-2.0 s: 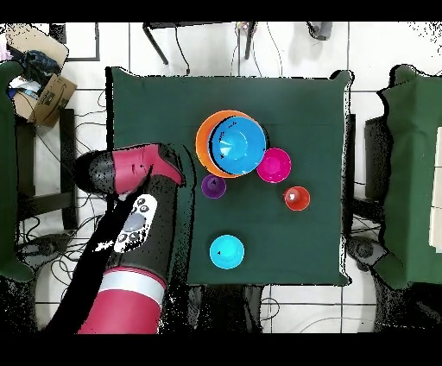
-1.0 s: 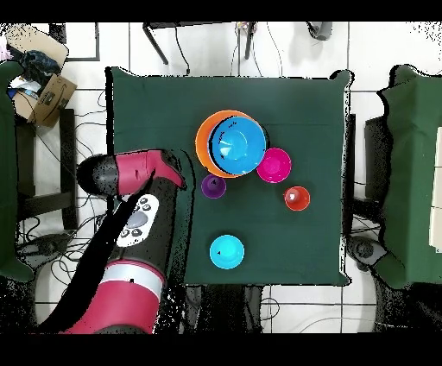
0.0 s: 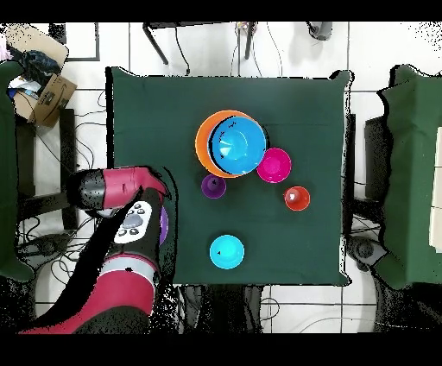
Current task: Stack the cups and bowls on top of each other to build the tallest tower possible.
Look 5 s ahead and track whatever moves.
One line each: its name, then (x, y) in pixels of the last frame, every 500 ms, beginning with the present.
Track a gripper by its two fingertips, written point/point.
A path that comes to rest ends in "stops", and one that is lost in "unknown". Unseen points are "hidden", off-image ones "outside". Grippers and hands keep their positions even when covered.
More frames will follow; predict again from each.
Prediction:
purple bowl: (143, 220) (148, 218) (150, 214) (149, 210) (150, 210) (150, 210) (150, 210) (155, 213) (160, 213) (166, 213) (167, 211)
gripper: (133, 195)/(144, 201) (123, 202)/(133, 208) (116, 214)/(127, 219) (121, 214)/(132, 218) (129, 210)/(139, 215) (129, 210)/(140, 214) (129, 210)/(140, 214) (135, 207)/(138, 208) (141, 202)/(143, 203) (148, 198)/(149, 199) (144, 198)/(144, 198)

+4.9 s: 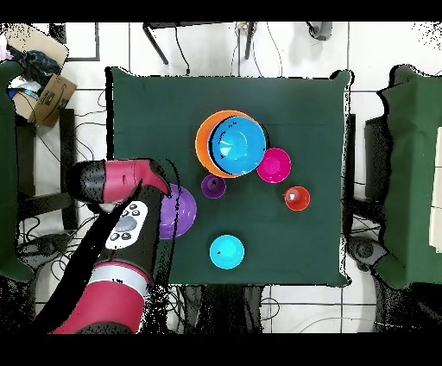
purple bowl: (168, 211) (162, 210) (158, 206) (154, 193) hidden hidden (198, 155) (225, 151) (241, 145) (245, 145) (245, 145)
gripper: (147, 199)/(147, 199) (139, 196)/(139, 196) (130, 194)/(130, 194) (132, 182)/(132, 182) (150, 160)/(150, 160) (161, 149)/(161, 149) (175, 146)/(175, 146) (204, 143)/(204, 143) (219, 136)/(219, 136) stops

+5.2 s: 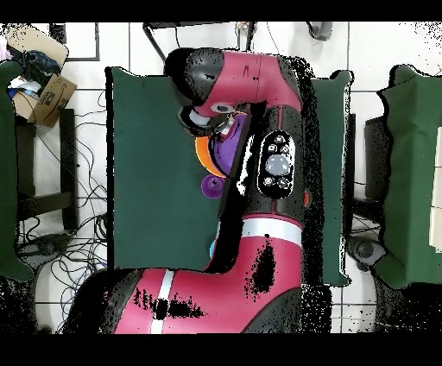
gripper: (219, 137)/(219, 137) (218, 140)/(218, 140) (218, 140)/(218, 140) (218, 141)/(218, 141) (219, 142)/(219, 142) (219, 140)/(219, 140) (218, 135)/(218, 135) (217, 134)/(218, 135) (215, 133)/(228, 139) stops

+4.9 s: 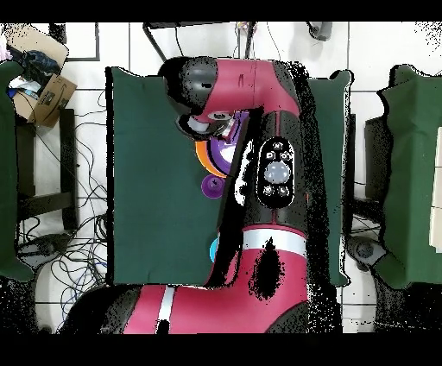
gripper: (214, 132)/(227, 138) (212, 132)/(226, 138) (211, 132)/(225, 138) (210, 131)/(224, 136) (209, 130)/(223, 136) (207, 132)/(221, 138) (204, 131)/(219, 136) (199, 129)/(214, 135) (191, 129)/(206, 134) (187, 147)/(202, 152) (200, 158)/(216, 165)

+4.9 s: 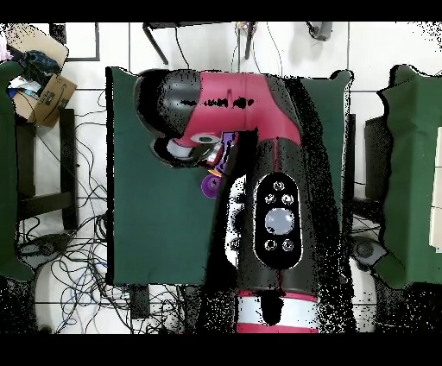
purple bowl: (240, 144) (240, 144) (240, 144) (240, 144) (240, 144) (241, 144) (243, 146) (254, 150) (272, 156) (275, 162) (264, 170)
large blue cup: hidden hidden hidden hidden hidden hidden hidden hidden (262, 151) (264, 154) (259, 162)
gripper: (198, 158)/(213, 164) (231, 160)/(247, 166) (251, 161)/(267, 165) (250, 159)/(266, 163) (256, 162)/(271, 165) (261, 166)/(276, 168) (262, 168)/(277, 170) (267, 172)/(281, 173) (270, 170)/(284, 171) (267, 163)/(282, 164) (236, 153)/(252, 152)

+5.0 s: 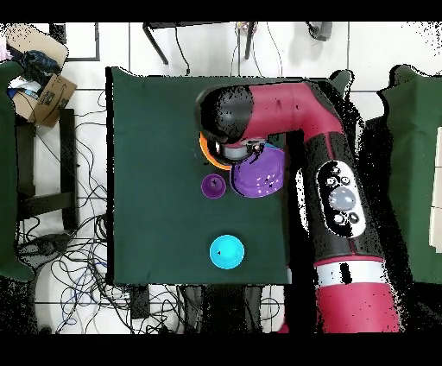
gripper: (236, 153)/(252, 152) (211, 148)/(226, 146) (200, 143)/(214, 140) (209, 143)/(222, 141) (208, 146)/(221, 145) (204, 143)/(217, 142) (203, 140)/(217, 139) (205, 134)/(219, 134) (200, 129)/(215, 130) (195, 146)/(212, 148) (200, 155)/(216, 158)

